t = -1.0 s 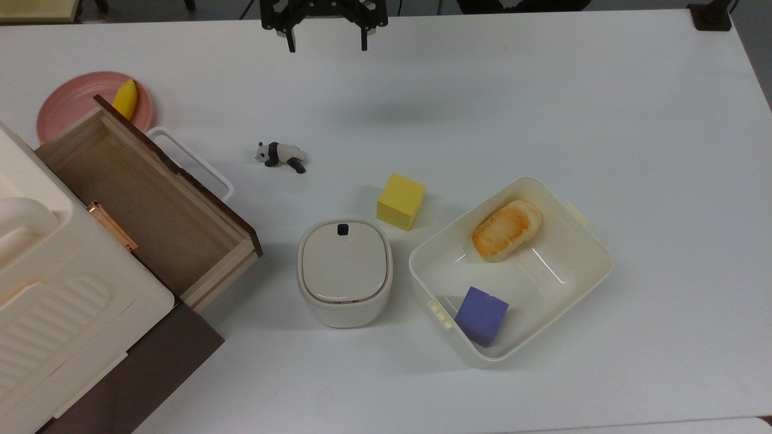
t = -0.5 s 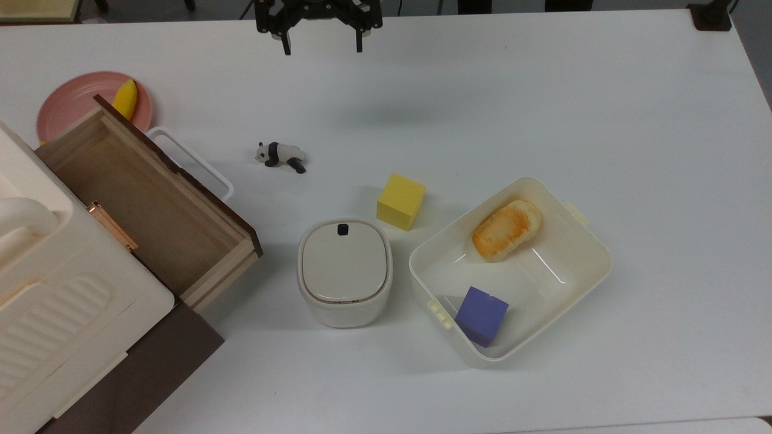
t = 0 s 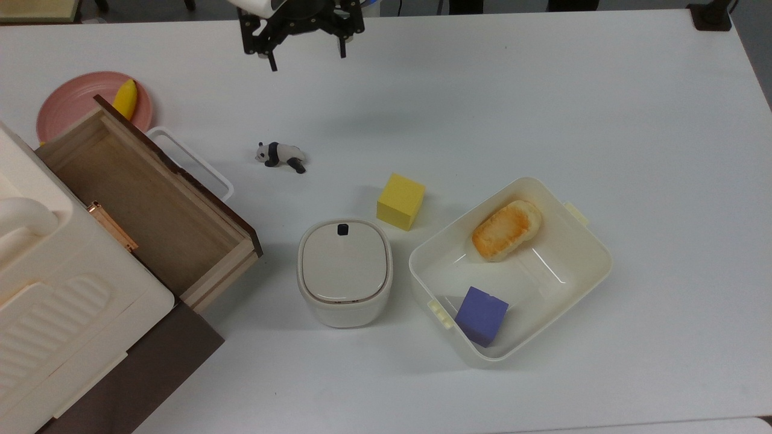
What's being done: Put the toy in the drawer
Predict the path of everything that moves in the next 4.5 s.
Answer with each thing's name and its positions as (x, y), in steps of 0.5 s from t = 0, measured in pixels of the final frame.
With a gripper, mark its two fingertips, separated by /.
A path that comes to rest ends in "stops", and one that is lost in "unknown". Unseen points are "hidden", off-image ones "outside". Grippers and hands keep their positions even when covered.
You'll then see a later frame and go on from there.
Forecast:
black and white toy panda: (281, 157) (281, 157) (281, 157) (279, 158) (267, 154) (243, 135) (211, 125) (154, 158) (134, 183) (137, 180)
gripper: (276, 65)/(338, 53) (263, 110)/(314, 87) (272, 161)/(310, 131) (271, 168)/(289, 146) (263, 164)/(274, 148) (232, 133)/(251, 120) (194, 123)/(218, 112) (137, 159)/(164, 151) (108, 173)/(160, 159) (179, 146)/(244, 138)

